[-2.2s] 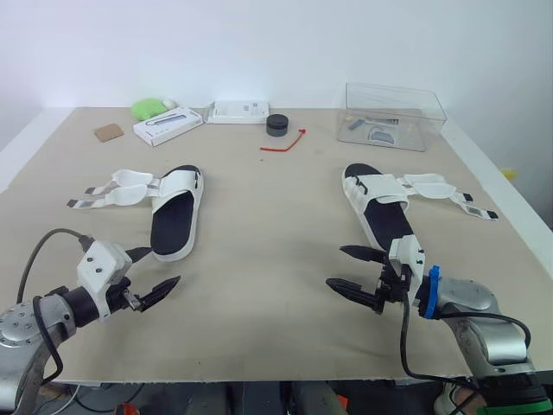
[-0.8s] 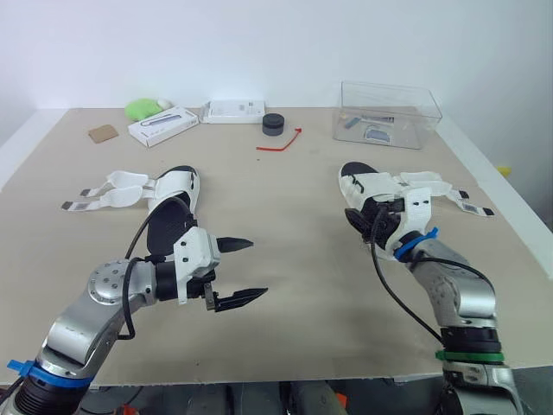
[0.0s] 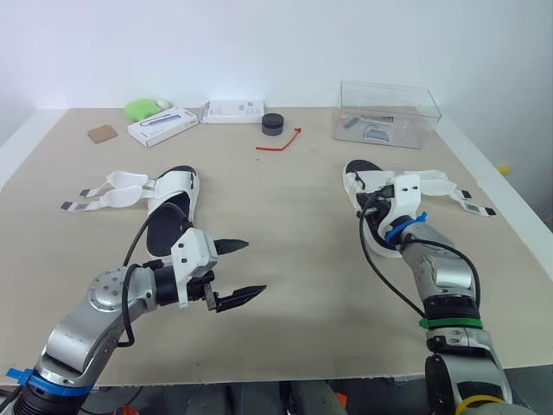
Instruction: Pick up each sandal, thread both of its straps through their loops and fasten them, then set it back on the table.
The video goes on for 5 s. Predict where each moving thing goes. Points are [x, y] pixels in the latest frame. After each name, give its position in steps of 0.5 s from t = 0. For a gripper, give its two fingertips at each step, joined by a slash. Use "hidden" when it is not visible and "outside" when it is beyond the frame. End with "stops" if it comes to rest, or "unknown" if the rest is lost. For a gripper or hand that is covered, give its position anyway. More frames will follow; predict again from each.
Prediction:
white and black sandal: [385, 203] [356, 230] [328, 256] [310, 272] stops
left gripper: [249, 244]/[266, 286] [243, 246]/[260, 290] [238, 248]/[253, 293] [237, 250]/[249, 297] [241, 250]/[250, 297] [247, 260]/[253, 293] [260, 279]/[258, 289] [261, 284]/[258, 289] stops
right gripper: [357, 195]/[366, 192] [340, 237]/[350, 231] [324, 279]/[333, 269] [314, 304]/[324, 292] [327, 309]/[326, 285] [331, 274]/[323, 251] [301, 207]/[309, 214] [295, 195]/[309, 209] [293, 194]/[301, 200] [288, 184]/[293, 187] [289, 238]/[293, 241]

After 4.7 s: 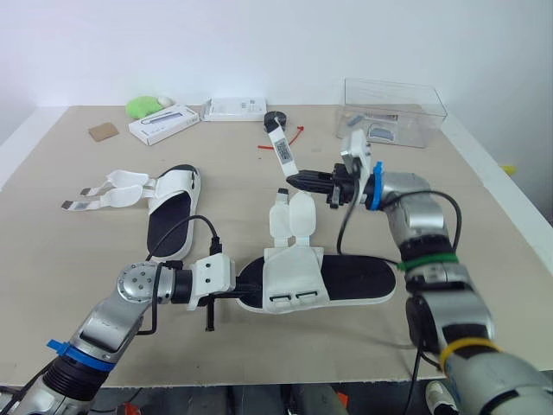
right gripper: [286, 179]/[289, 182] [290, 278]/[296, 281] [308, 239]/[318, 271] [306, 301]/[314, 296] [297, 332]/[302, 314] [289, 308]/[292, 306] [298, 279]/[302, 280] [302, 265]/[307, 267] stops

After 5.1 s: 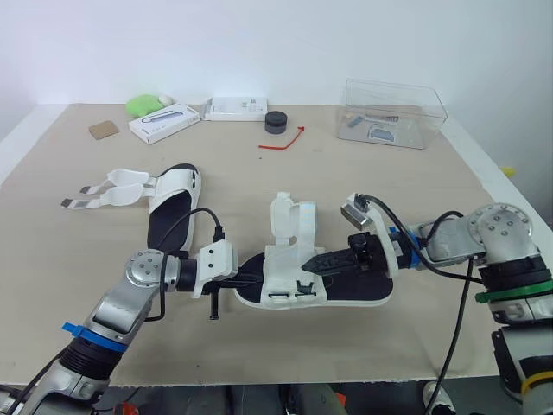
white and black sandal: [308, 270] [309, 271] [311, 275] [312, 278] [313, 279] [313, 279] [311, 278] [310, 277] [306, 267] [302, 259] [303, 260]
left gripper: [263, 278]/[260, 283] [263, 278]/[260, 283] [263, 279]/[260, 284] [263, 279]/[260, 285] [263, 280]/[260, 285] [263, 280]/[261, 285] [263, 278]/[260, 283] [262, 275]/[260, 281] [259, 267]/[256, 272] [256, 260]/[253, 265] [256, 262]/[254, 267]
right gripper: [301, 267]/[305, 269] [301, 270]/[305, 272] [301, 278]/[305, 279] [302, 289]/[307, 290] [301, 292]/[306, 291] [297, 260]/[302, 260] [300, 290]/[306, 281] [303, 319]/[310, 302] [297, 324]/[302, 313] [291, 299]/[296, 298] [305, 311]/[305, 289]

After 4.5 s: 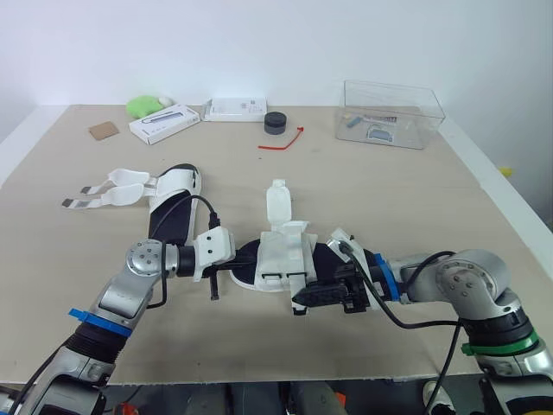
right gripper: [291, 299]/[296, 298] [305, 311]/[305, 289] [318, 322]/[315, 279] [322, 326]/[303, 278] [311, 320]/[293, 297] [297, 306]/[288, 297] [290, 265]/[287, 259] [285, 232]/[290, 226] [283, 229]/[295, 211] [253, 220]/[261, 197] [264, 227]/[271, 211]

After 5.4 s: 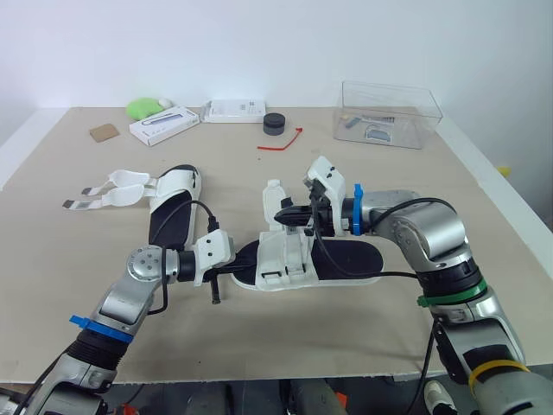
right gripper: [274, 218]/[277, 215] [283, 225]/[287, 223] [287, 222]/[291, 220] [285, 200]/[290, 201] [263, 203]/[275, 207] [251, 184]/[264, 190] [245, 169]/[257, 178] [248, 174]/[257, 178] [255, 203]/[263, 191] [285, 239]/[284, 201] [296, 308]/[295, 265]

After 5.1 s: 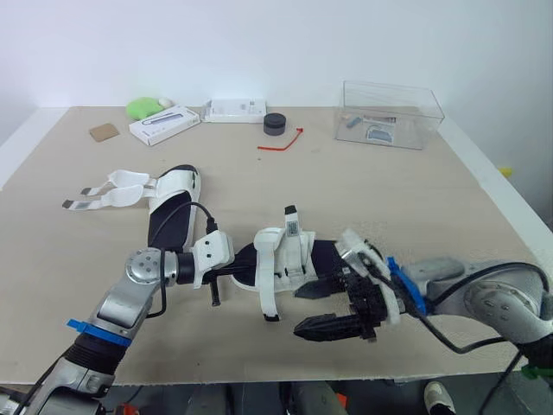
right gripper: [293, 332]/[294, 294] [266, 322]/[276, 300] [269, 308]/[272, 305] [271, 280]/[275, 279] [273, 254]/[277, 255] [271, 253]/[276, 254] [270, 253]/[274, 254] [269, 251]/[273, 253] [269, 251]/[273, 253] [271, 255]/[275, 256] [272, 258]/[276, 259]

